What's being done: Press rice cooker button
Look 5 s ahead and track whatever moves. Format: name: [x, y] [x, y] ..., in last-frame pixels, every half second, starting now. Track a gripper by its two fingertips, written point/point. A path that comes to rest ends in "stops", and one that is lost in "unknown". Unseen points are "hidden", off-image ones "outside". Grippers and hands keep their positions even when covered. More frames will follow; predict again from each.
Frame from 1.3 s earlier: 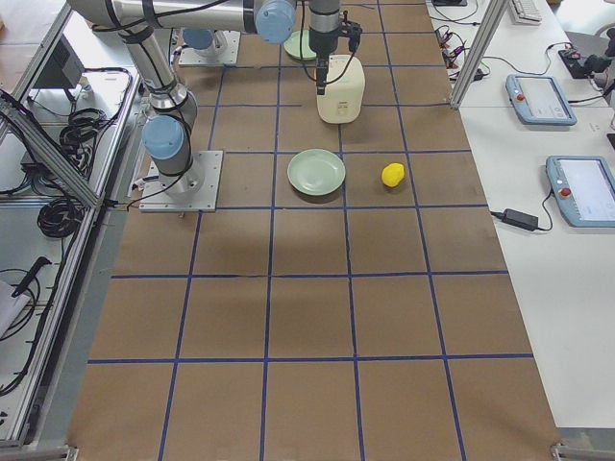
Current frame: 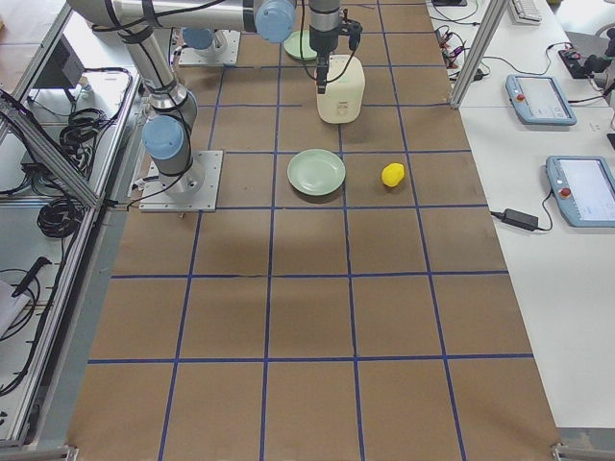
robot gripper: [320, 93]/[323, 93] [325, 86]/[328, 86] [329, 79]/[332, 79] [334, 72]/[337, 72] [335, 71]/[338, 71] [336, 70]/[339, 70] [339, 72]/[342, 72] [342, 74]/[345, 74] stops

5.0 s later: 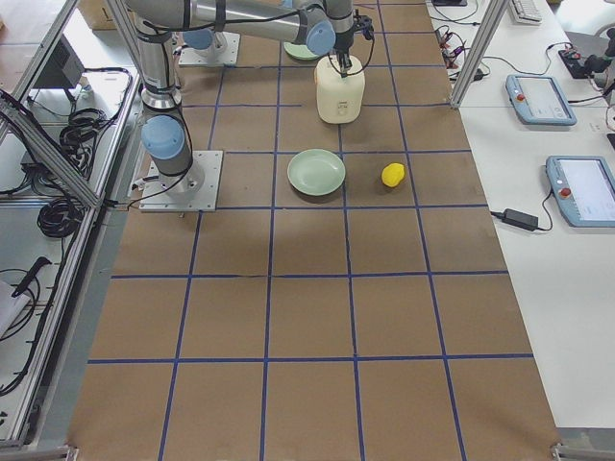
cream rice cooker lid: [340, 72] [340, 72] [340, 72] [340, 72] [341, 70] [341, 67] [342, 52] [341, 45] [340, 40] stops
robot gripper: [343, 76]/[346, 76] [344, 78]/[347, 78] [346, 79]/[349, 79] [345, 80]/[348, 80] [344, 77]/[347, 77] [344, 70]/[347, 70] [348, 63]/[351, 63] [350, 66]/[353, 66] [352, 72]/[355, 72] [351, 79]/[354, 79] [346, 88]/[349, 88]

